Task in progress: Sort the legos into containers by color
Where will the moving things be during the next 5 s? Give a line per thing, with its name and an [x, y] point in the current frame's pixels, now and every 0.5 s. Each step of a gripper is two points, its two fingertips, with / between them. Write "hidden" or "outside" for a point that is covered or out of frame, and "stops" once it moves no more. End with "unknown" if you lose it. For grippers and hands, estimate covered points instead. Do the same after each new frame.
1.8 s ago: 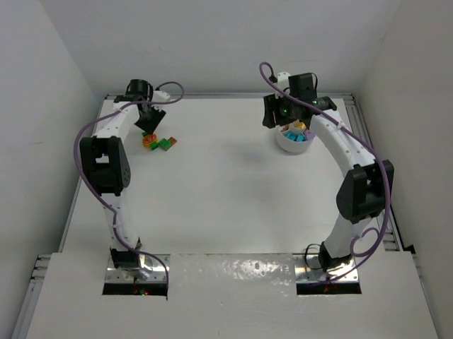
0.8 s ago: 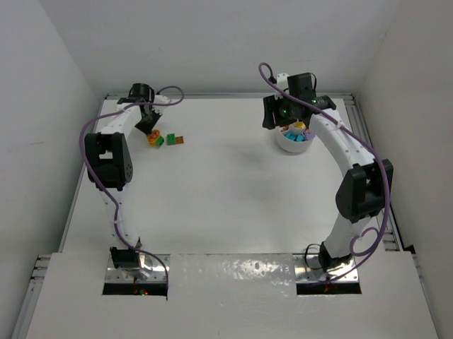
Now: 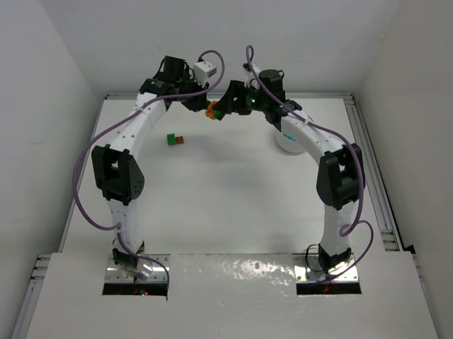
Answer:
long green lego brick: hidden [210, 105] [206, 102] [208, 104] [214, 110] [221, 127] [222, 130] [222, 129] [224, 129] [244, 121] hidden
yellow-orange rounded lego: [212, 110] [216, 110] [230, 133] [244, 154] [247, 171] [245, 174] stops
small green lego brick: [219, 115] [222, 117] [233, 139] [247, 161] [249, 178] stops
robot's left gripper: [205, 105]/[207, 106] [208, 106]/[210, 107] [206, 103]/[208, 105] [203, 101]/[205, 103] [208, 109]/[210, 111] [216, 125]/[216, 127] [216, 128]/[217, 130] [218, 125]/[218, 127] [219, 125]/[219, 127] [218, 114]/[223, 131] [212, 108]/[223, 123]
robot's right gripper: [214, 108]/[226, 108] [211, 112]/[221, 114] [217, 119]/[222, 120] [242, 158]/[248, 158] [242, 157]/[253, 154] [233, 126]/[240, 119] [222, 126]/[226, 121] [222, 131]/[224, 126] [223, 125]/[224, 125] [237, 122]/[237, 122] [302, 100]/[303, 100]

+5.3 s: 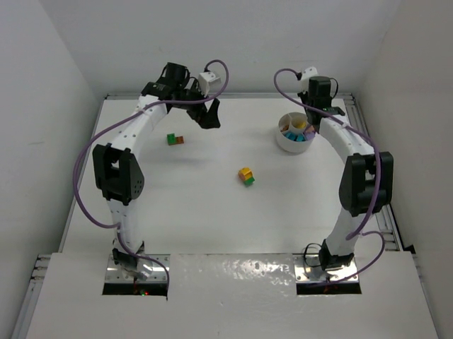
long green lego brick: hidden hidden hidden [301, 122] hidden [299, 109] hidden [309, 119] stops
robot's left gripper: [208, 111]/[221, 126] [206, 107]/[221, 121] [207, 96]/[224, 109] [217, 93]/[235, 106] [211, 101]/[230, 113] [206, 99]/[226, 112] [204, 98]/[223, 111] [201, 98]/[221, 110] [185, 109]/[204, 117] [184, 118]/[202, 130] [184, 119]/[201, 131]
robot's right gripper: [315, 105]/[316, 105] [314, 119]/[315, 119] [309, 127]/[310, 127] [306, 125]/[307, 125] [304, 103]/[304, 103] [303, 111]/[303, 110] [302, 113]/[307, 110] [303, 106]/[315, 100] [245, 169]/[257, 155] [237, 179]/[250, 167] [241, 173]/[246, 169]

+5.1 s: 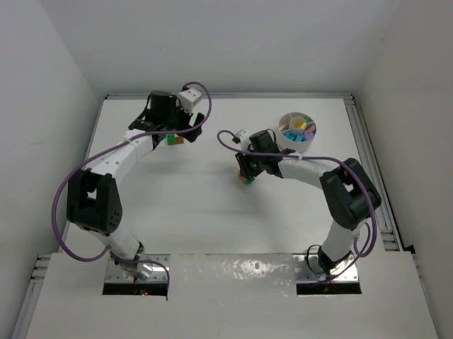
yellow-orange rounded lego: [245, 174] [237, 108] [216, 100] [207, 100] [204, 102] [202, 102] [222, 99] [271, 86] [291, 116] [301, 117] [297, 119]
small green lego brick: [249, 181] [236, 116] [214, 108] [205, 108] [202, 110] [200, 110] [201, 119] [201, 123] [198, 128] stops
robot's left gripper: [184, 119]/[201, 131] [183, 114]/[200, 131] [189, 103]/[203, 120] [196, 104]/[206, 119] [199, 108]/[205, 117] [198, 108]/[202, 113] [200, 117]/[204, 123] [199, 121]/[203, 128] [196, 128]/[201, 134] stops
robot's right gripper: [241, 173]/[246, 170] [236, 104]/[243, 105] [212, 99]/[218, 103] [209, 98]/[213, 101] [205, 99]/[209, 102] [203, 99]/[208, 102] [222, 98]/[227, 101] [269, 72]/[276, 75] [290, 115]/[297, 117] [299, 112]/[306, 114] [296, 115]/[302, 118]

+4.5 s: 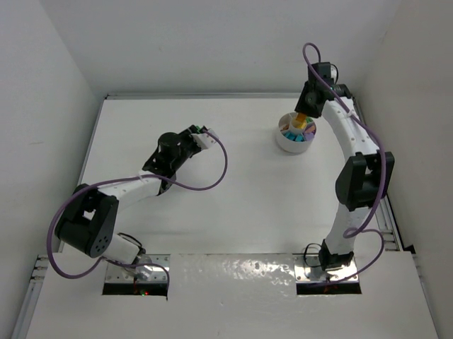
small green lego brick: [197, 129] [197, 129] [197, 129] [196, 128] [196, 128] [202, 125] [211, 120] [219, 116] [223, 118] stops
robot's left gripper: [195, 129]/[200, 135] [194, 128]/[200, 134] [194, 128]/[199, 134] [193, 127]/[199, 133] [192, 127]/[197, 133] [192, 127]/[197, 133] [200, 121]/[205, 127] [218, 113]/[222, 120] [221, 117]/[225, 125] stops
robot's right gripper: [299, 112]/[306, 114] [296, 115]/[302, 118] [297, 116]/[303, 119] [298, 117]/[304, 121] [296, 120]/[305, 125] [296, 114]/[307, 120] [287, 106]/[302, 109] [224, 127]/[235, 122] [236, 109]/[240, 109] [221, 117]/[225, 116] [219, 119]/[220, 119]

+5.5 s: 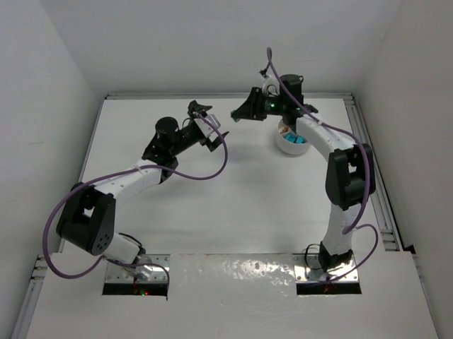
small green lego brick: [235, 115] hidden [305, 119] hidden hidden [306, 120] [306, 120] hidden hidden [306, 119] [306, 119]
robot's left gripper: [212, 107]/[228, 131] [203, 112]/[222, 132] [201, 116]/[219, 135] [200, 115]/[219, 134] [199, 114]/[218, 134] [200, 113]/[218, 133] [200, 113]/[218, 133] [199, 112]/[218, 132] [197, 112]/[217, 131] [168, 103]/[181, 112] [158, 134]/[166, 148]
robot's right gripper: [233, 115]/[237, 115] [298, 95]/[305, 98] [300, 113]/[307, 115] [300, 116]/[307, 118] [300, 116]/[307, 118] [303, 115]/[310, 117] [305, 115]/[311, 118] [302, 117]/[312, 120] [301, 116]/[313, 120] [296, 91]/[313, 94] [273, 95]/[288, 92]

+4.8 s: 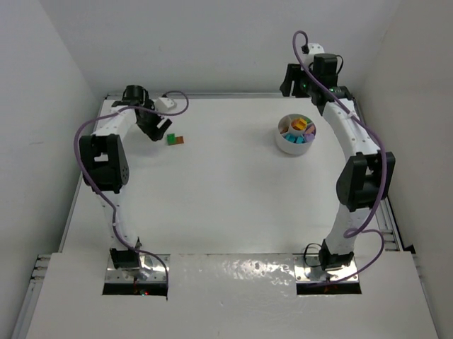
small green lego brick: [171, 139] [171, 139] [181, 138] [183, 139] [183, 139] [184, 137] [190, 128] [211, 100] [214, 98] [209, 92] [202, 85]
brown flat lego: [178, 141] [178, 141] [186, 142] [188, 143] [188, 143] [189, 140] [194, 132] [215, 106] [218, 103] [231, 104] [252, 109]
robot's left gripper: [152, 126]/[163, 138] [163, 134]/[170, 148] [175, 143]/[175, 143] [181, 125]/[185, 142] [176, 133]/[188, 141] [178, 137]/[185, 141] [184, 131]/[189, 132] [206, 102]/[211, 104] [210, 99]/[215, 100] [209, 98]/[214, 99] [197, 90]/[202, 90]
robot's right gripper: [282, 88]/[297, 87] [267, 99]/[281, 96] [266, 102]/[280, 99] [248, 105]/[260, 100] [249, 114]/[261, 109] [249, 113]/[261, 108] [242, 111]/[252, 108] [222, 102]/[231, 105] [221, 102]/[228, 105] [225, 106]/[226, 107] [263, 105]/[265, 105]

